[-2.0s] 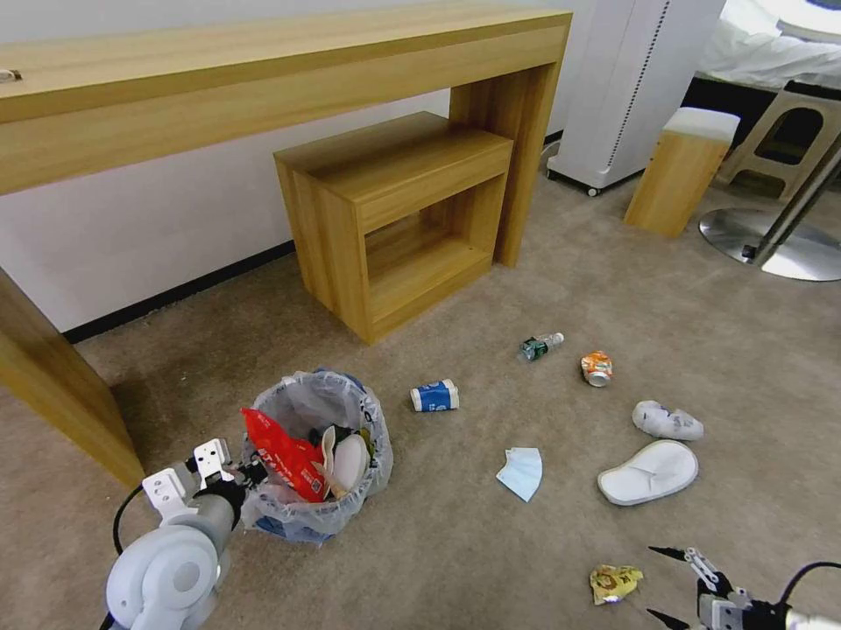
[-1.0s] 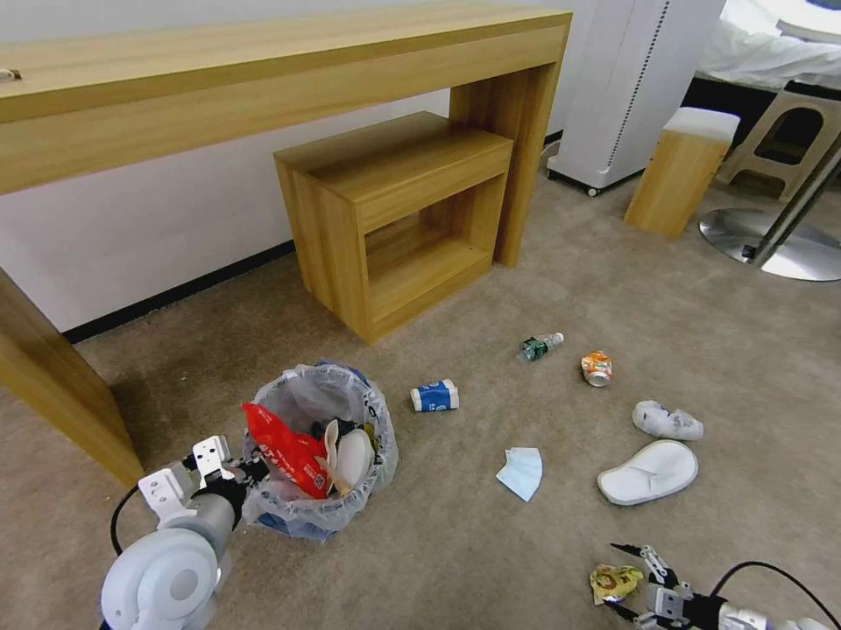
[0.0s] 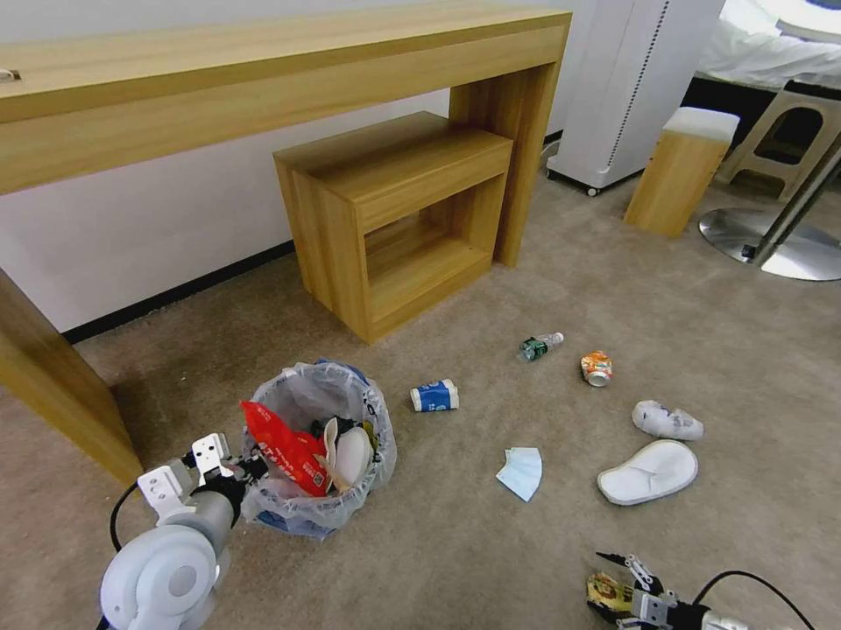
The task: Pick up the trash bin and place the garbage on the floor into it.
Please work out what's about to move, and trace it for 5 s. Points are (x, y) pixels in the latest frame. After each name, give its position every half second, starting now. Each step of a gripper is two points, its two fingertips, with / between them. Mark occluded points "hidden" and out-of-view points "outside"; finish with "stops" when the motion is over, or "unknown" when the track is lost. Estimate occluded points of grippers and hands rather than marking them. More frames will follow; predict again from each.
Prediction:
yellow snack wrapper: (610, 591) (611, 588) (612, 589) (614, 589) (614, 589) (614, 589) (614, 589) (610, 587) (606, 583) (602, 580) (588, 571)
robot's right gripper: (600, 556)/(593, 606) (601, 564)/(597, 583) (608, 568)/(607, 573) (629, 566)/(618, 601) (642, 571)/(615, 619) (643, 579)/(614, 626) (639, 581)/(609, 625) (641, 575)/(611, 616) (629, 572)/(604, 607) (606, 580)/(598, 592) (595, 581)/(595, 581)

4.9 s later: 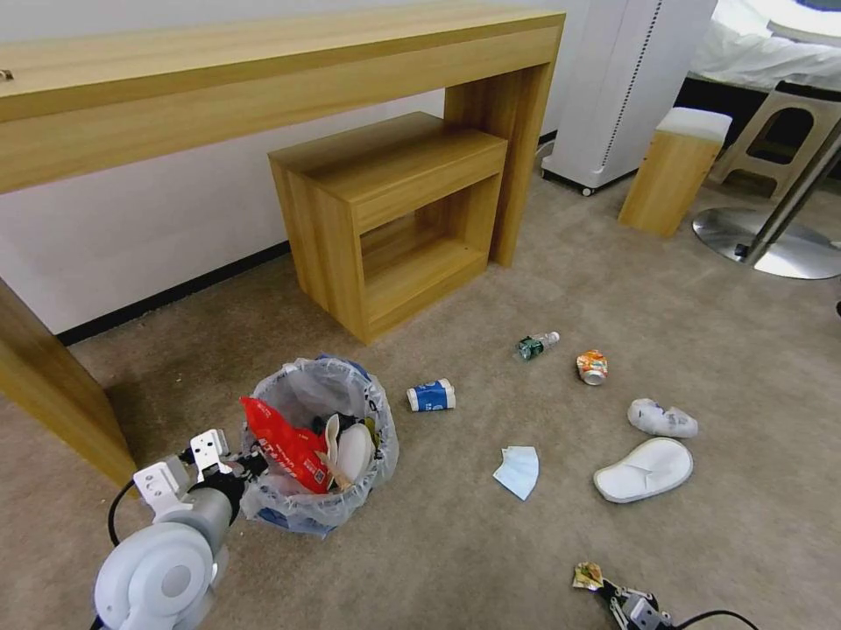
trash bin with plastic liner: (321, 446) (322, 449) (328, 455) (338, 461) (343, 468) (341, 468) (339, 468) (338, 466) stops
yellow snack wrapper: (590, 576) (581, 550) (551, 493) (519, 442) (492, 404) (427, 409) (363, 413) (325, 424) (326, 444) (327, 452) (328, 458)
robot's left gripper: (265, 443)/(265, 443) (267, 447)/(268, 446) (274, 451)/(274, 451) (283, 456)/(283, 456) (291, 460)/(291, 460) (295, 461)/(295, 461) (288, 462)/(288, 461) (285, 459)/(285, 459) (285, 456)/(285, 456) stops
robot's right gripper: (595, 583)/(595, 583) (581, 550)/(581, 550) (549, 493)/(549, 494) (512, 440)/(512, 441) (489, 393)/(489, 394) (439, 373)/(439, 373) (347, 393)/(347, 393) (315, 423)/(315, 423) (322, 443)/(322, 443) (327, 456)/(327, 456) (324, 447)/(326, 481)

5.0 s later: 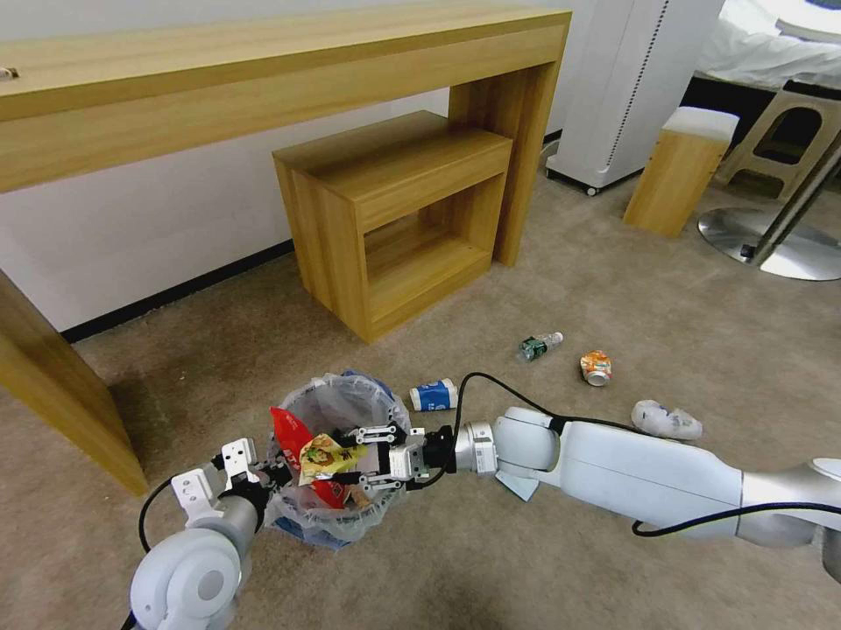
trash bin with plastic liner: (339, 459) (341, 462) (343, 465) (335, 461) (332, 456) (329, 451) (325, 447) (324, 445) (322, 444) (316, 442) (314, 441)
yellow snack wrapper: (328, 458) (333, 474) (338, 490) (332, 484) (329, 477) (327, 471) (323, 468) (323, 466) (321, 466) (315, 463) (313, 462)
light blue face mask: (520, 472) (520, 472) (520, 472) (520, 472) (520, 472) (520, 472) (520, 472) (522, 481) (525, 495) stops
robot's left gripper: (288, 453)/(288, 453) (291, 453)/(291, 453) (290, 457)/(290, 457) (283, 456)/(283, 456) (278, 450)/(279, 450) (275, 444)/(275, 444) (271, 440)/(271, 440) (271, 441)/(271, 441) (271, 442)/(271, 442) (257, 436)/(257, 436) (256, 437)/(256, 437)
robot's right gripper: (324, 447)/(326, 481) (334, 420)/(338, 487) (344, 397)/(343, 465) (387, 315)/(359, 375) (496, 299)/(451, 329) (560, 309)/(509, 332) (596, 318)/(543, 339) (602, 321)/(548, 340) (596, 323)/(543, 342) (589, 337)/(540, 362) (580, 385)/(544, 424)

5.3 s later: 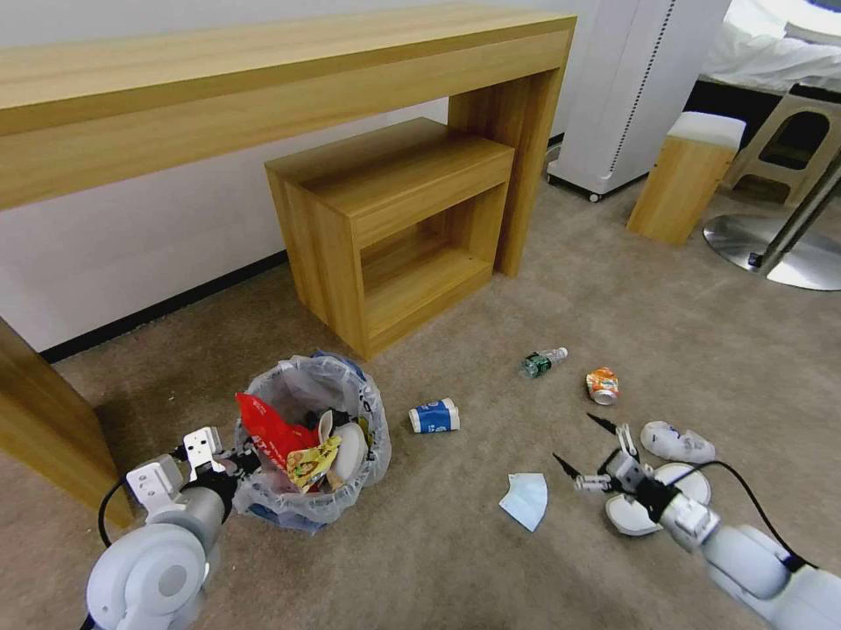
robot's right gripper: (590, 423)/(557, 464) (569, 484)/(538, 526) (554, 509)/(521, 544) (560, 511)/(526, 537) (567, 492)/(531, 512) (554, 496)/(519, 511) (557, 510)/(523, 522) (556, 501)/(521, 512) (549, 500)/(515, 511) (543, 493)/(511, 504) (534, 492)/(507, 503)

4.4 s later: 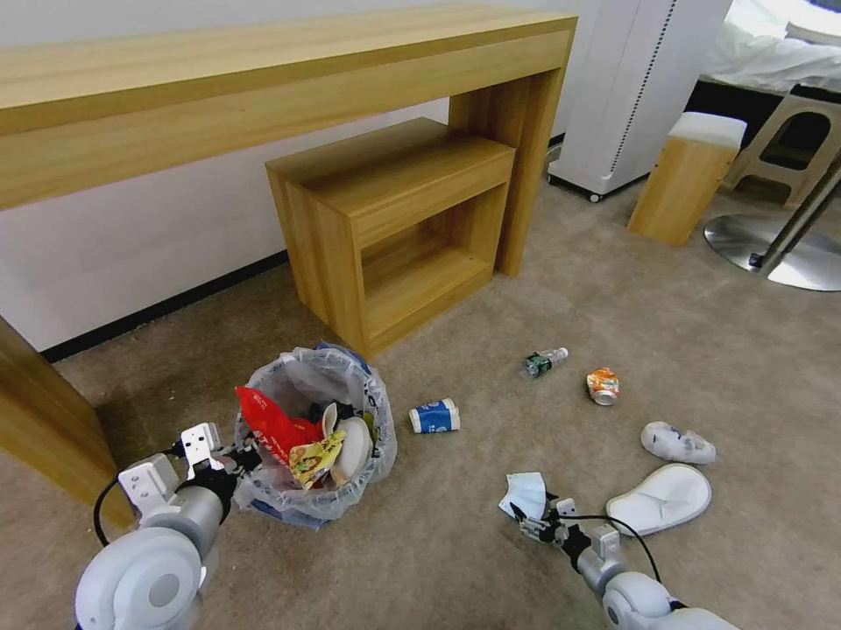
trash bin with plastic liner: (315, 436) (315, 436) (316, 435) (319, 436) (322, 440) (325, 444) (335, 457) (338, 461) (334, 459) stops
yellow snack wrapper: (315, 458) (315, 458) (316, 458) (319, 458) (321, 462) (324, 465) (333, 477) (335, 482) (331, 479) (337, 474) (338, 473)
light blue face mask: (524, 497) (519, 498) (515, 500) (509, 494) (490, 471) (468, 475) (450, 454) (403, 412) (349, 409) (334, 413) (330, 421)
robot's left gripper: (259, 433)/(260, 433) (259, 433)/(259, 433) (260, 432)/(260, 432) (261, 433)/(262, 433) (266, 438)/(267, 438) (270, 441)/(270, 440) (281, 450)/(281, 450) (284, 453)/(285, 453) (280, 452)/(280, 452) (282, 447)/(282, 447) (289, 451)/(289, 451)
robot's right gripper: (545, 493)/(512, 505) (536, 493)/(508, 503) (525, 496)/(515, 501) (519, 499)/(519, 499) (497, 464)/(497, 464) (468, 471)/(468, 471) (459, 457)/(459, 458) (417, 395)/(417, 396) (347, 405)/(347, 405) (337, 406)/(337, 406) (330, 417)/(330, 417)

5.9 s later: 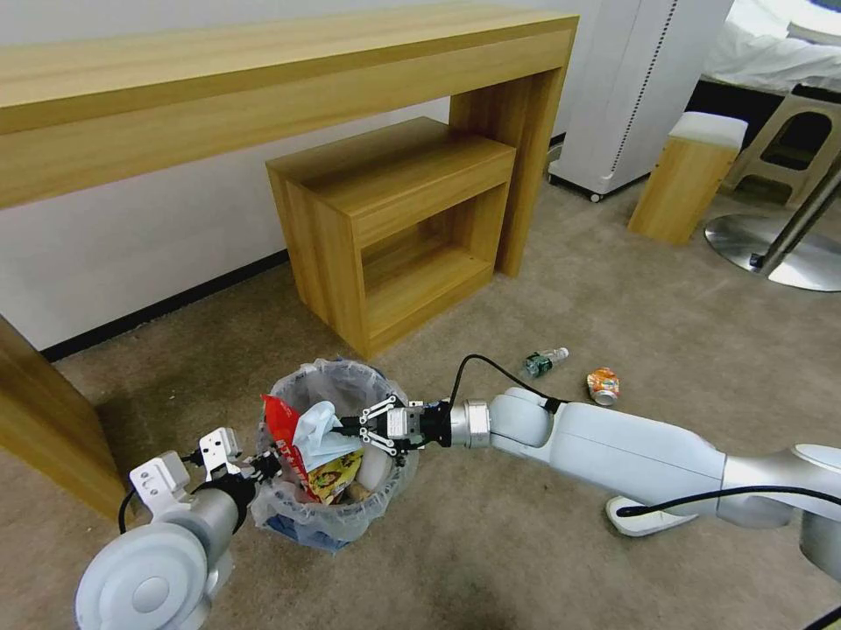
trash bin with plastic liner: (335, 454) (343, 453) (347, 453) (344, 455) (338, 454) (330, 451) (323, 449) (307, 445) (300, 449) (306, 454) (304, 457)
yellow snack wrapper: (335, 475) (338, 480) (340, 484) (338, 486) (333, 485) (325, 482) (316, 478) (301, 471) (293, 478) (301, 482) (297, 484)
light blue face mask: (325, 437) (319, 440) (316, 444) (319, 452) (318, 455) (311, 451) (305, 447) (294, 441) (288, 446) (294, 450) (292, 453)
robot's left gripper: (286, 447)/(286, 447) (294, 448)/(294, 448) (291, 449)/(291, 449) (288, 450)/(288, 450) (285, 452)/(285, 452) (281, 450)/(282, 450) (268, 441)/(268, 441) (247, 441)/(247, 441) (241, 447)/(242, 447) (250, 450)/(250, 450) (247, 451)/(247, 451)
robot's right gripper: (326, 429)/(326, 430) (314, 408)/(312, 440) (313, 377)/(304, 447) (318, 362)/(307, 438) (345, 324)/(322, 396) (420, 301)/(385, 354) (535, 299)/(487, 327) (587, 315)/(535, 330) (627, 332)/(572, 338) (663, 380)/(606, 374) (670, 438)/(612, 423)

